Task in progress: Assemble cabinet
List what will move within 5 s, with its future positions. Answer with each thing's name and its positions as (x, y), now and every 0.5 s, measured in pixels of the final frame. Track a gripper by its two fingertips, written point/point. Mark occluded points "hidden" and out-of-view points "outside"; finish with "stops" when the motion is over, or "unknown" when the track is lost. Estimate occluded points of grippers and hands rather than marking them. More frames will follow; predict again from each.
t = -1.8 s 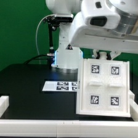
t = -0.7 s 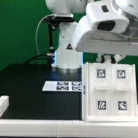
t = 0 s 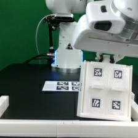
white cabinet body with doors: (105, 90) (107, 89) (109, 88) (107, 87) (107, 89) (107, 91) (109, 93) (107, 95) (109, 96) (111, 95) (111, 96)
gripper: (101, 62)/(109, 63) (107, 61)/(114, 62) (106, 62)/(114, 63) (104, 58)/(112, 60) (108, 59)/(116, 60) (105, 61)/(113, 63) (108, 62)/(116, 64) (107, 64)/(115, 65) (106, 67)/(115, 68) (116, 66)/(125, 67) (110, 65)/(118, 67)

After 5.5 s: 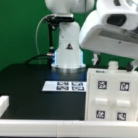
gripper: (98, 64)/(126, 69) (100, 43)/(131, 50) (101, 44)/(131, 52) (117, 48)/outside (117, 49)/outside (119, 69)/outside (119, 71)/outside (118, 78)/outside (114, 88)/outside (118, 93)/outside (123, 93)/outside

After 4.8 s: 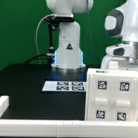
white cabinet top block: hidden hidden hidden hidden hidden hidden hidden (113, 75) (112, 64) (114, 39) (116, 37)
gripper: (120, 93)/outside (129, 93)/(133, 93) (130, 92)/(130, 92) (122, 88)/(127, 88) (112, 91)/(134, 91) (108, 96)/(132, 97) (112, 96)/(128, 97) (103, 73)/(121, 73) (102, 65)/(121, 66) (103, 42)/(123, 42) (105, 38)/(125, 39)

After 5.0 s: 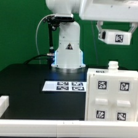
white cabinet top block: (116, 37) (114, 35) (114, 44) (115, 48) (116, 53) (117, 58) (116, 60) (114, 62) (113, 63) stops
gripper: (105, 38)/(125, 39) (101, 37)/(125, 37) (100, 44)/(125, 45) (100, 49)/(126, 50) (102, 56)/(128, 57) (105, 58)/(130, 60) (104, 60)/(128, 61) (101, 65)/(125, 66) (97, 64)/(129, 66) (95, 63)/(128, 64) (99, 65)/(122, 66)

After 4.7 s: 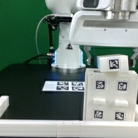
white cabinet body with doors: (110, 99) (110, 98) (110, 98) (111, 99) (111, 99) (114, 99) (116, 100) stops
white cabinet top block: (113, 63) (113, 63) (113, 63) (111, 64) (113, 63) (116, 64) (118, 64) stops
gripper: (94, 64)/(128, 66) (99, 65)/(122, 66) (99, 65)/(123, 67) (101, 64)/(124, 68) (107, 66)/(122, 69) (112, 66)/(121, 70) (121, 68)/(119, 70) (120, 65)/(123, 68) (116, 58)/(137, 58) (111, 52)/outside (107, 53)/outside

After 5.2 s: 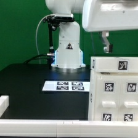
white cabinet top block: (119, 65) (119, 65) (119, 65) (119, 65) (118, 65) (120, 64) (122, 64) (121, 65) (119, 65) (121, 65) (117, 67)
gripper: (111, 52)/outside (115, 53)/(130, 51) (116, 56)/(119, 52) (118, 66)/(124, 61) (115, 65)/(123, 62) (111, 63)/(129, 63) (110, 62)/(133, 64) (111, 62)/(135, 65) (112, 62)/(129, 66) (119, 63)/(124, 67) (121, 63)/(124, 66)

